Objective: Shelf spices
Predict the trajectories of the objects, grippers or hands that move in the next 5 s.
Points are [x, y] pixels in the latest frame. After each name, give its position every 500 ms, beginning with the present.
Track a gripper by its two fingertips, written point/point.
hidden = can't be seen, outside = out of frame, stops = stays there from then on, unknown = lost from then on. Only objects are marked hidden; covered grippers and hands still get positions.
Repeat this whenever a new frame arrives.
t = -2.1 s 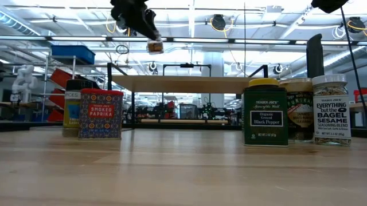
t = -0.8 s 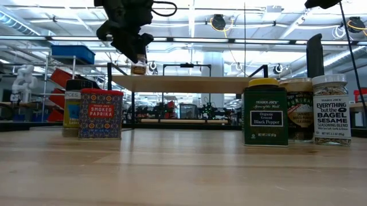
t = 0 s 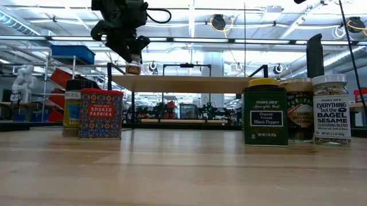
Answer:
small glass spice jar with orange label: [134, 66] [136, 66] [139, 66] [141, 67] [141, 68] stops
robot's left gripper: [140, 63]/[130, 62] [143, 63]/[133, 62] [146, 64]/[138, 62] [147, 64]/[138, 62] [147, 65]/[138, 64] [148, 66]/[138, 64] [151, 40]/[146, 37] [155, 37]/[154, 35] [149, 57]/[148, 53] [146, 61]/[143, 58] [146, 70]/[143, 68]
robot's right gripper: outside [275, 1]/[275, 1] [274, 3]/[274, 3] [274, 3]/[274, 3] [273, 3]/[273, 3] [274, 3]/[274, 3] [271, 6]/[271, 6] [268, 2]/[268, 2] stops

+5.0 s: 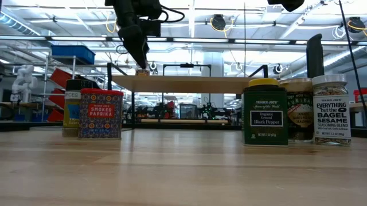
robot's left gripper: [146, 70]/[143, 68] [143, 71]/[139, 68] [143, 71]/[139, 68] [139, 69]/[136, 68] [134, 52]/[133, 49] [119, 29]/[119, 19] [111, 5]/outside outside [137, 28]/[135, 24] [108, 34]/[107, 26] [111, 32]/[109, 25]
robot's right gripper: [268, 2]/[268, 2] [268, 3]/[268, 3] [268, 3]/[268, 3] [268, 3]/[268, 3] [268, 3]/[268, 3] [264, 1]/[264, 1] [248, 2]/[248, 2] [254, 8]/[254, 8] [252, 18]/[252, 18] [267, 32]/[261, 40] [266, 58]/[255, 67]

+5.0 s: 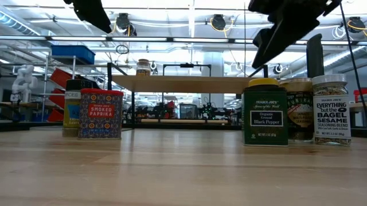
green black pepper tin: [265, 117] [265, 117] [265, 117] [265, 117] [265, 117] [265, 117] [263, 117] [262, 115] [248, 95] [207, 37] [191, 23]
robot's left gripper: [111, 32]/[109, 25] [111, 32]/[109, 25] [95, 41]/[93, 35] [83, 67]/[79, 62] [100, 57]/[94, 45] [111, 47]/[106, 33] [117, 42]/[112, 26] [122, 36]/[117, 19] [130, 27]/[127, 6] [144, 25]/[142, 8] [167, 9]/outside
robot's right gripper: [266, 58]/[255, 67] [266, 68]/[255, 76] [269, 72]/[259, 78] [269, 72]/[258, 78] [271, 58]/[256, 67] [267, 77]/[253, 85] [267, 105]/[252, 105] [263, 105]/[255, 105] [248, 86]/[242, 88] [208, 23]/[205, 29] [192, 14]/[190, 19]

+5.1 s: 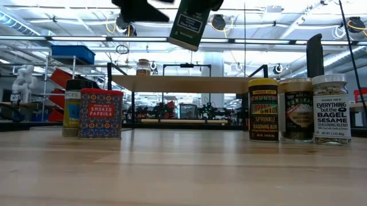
green black pepper tin: [189, 23] [188, 22] [187, 22] [187, 22] [187, 22] [187, 22] [189, 21] [196, 3] [198, 0] [198, 0] [201, 11]
robot's left gripper: [170, 18]/outside [180, 30]/[186, 16] [182, 27]/[186, 15] [183, 25]/[185, 17] [183, 24]/[185, 17] [183, 24]/[185, 17] [184, 26]/[187, 20] [192, 5]/outside outside [195, 0]/outside [193, 9]/[195, 2]
robot's right gripper: [191, 15]/[190, 20] [190, 14]/[188, 19] [188, 13]/[187, 17] [188, 12]/[186, 18] [188, 13]/[186, 18] [192, 11]/[188, 19] outside outside outside outside [222, 1]/[218, 8]

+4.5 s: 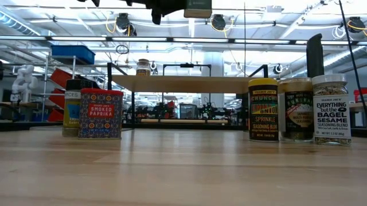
green black pepper tin: [198, 0] [201, 11] [204, 23] [205, 25] [207, 26] [207, 29] [208, 33] [206, 45] [205, 56] [204, 66] [204, 66]
robot's left gripper: [195, 0]/outside [193, 9]/[195, 2] [198, 26]/[200, 20] [203, 27]/[206, 21] [203, 29]/[205, 23] [202, 30]/[205, 24] [197, 36]/[204, 28] [180, 14]/[188, 5] outside outside outside
robot's right gripper: outside [222, 1]/[218, 8] [221, 2]/[217, 11] [216, 9]/[212, 18] [210, 15]/[206, 21] [209, 16]/[207, 20] [211, 24]/[209, 27] [211, 35]/[209, 38] [200, 52]/[199, 55] [206, 58]/[205, 60] [208, 58]/[207, 62]

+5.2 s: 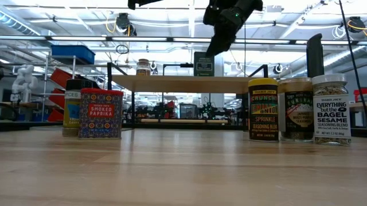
robot's left gripper: outside [155, 1]/outside [120, 21]/outside [87, 50]/[81, 37] [80, 68]/[75, 63] [82, 77]/[75, 73] [84, 82]/[77, 79] [84, 83]/[76, 79] [86, 77]/[76, 74] [88, 87]/[77, 86] [83, 96]/[71, 96]
robot's right gripper: [208, 54]/[207, 59] [217, 15]/[214, 23] outside outside outside/[199, 7] outside/[197, 3] stops

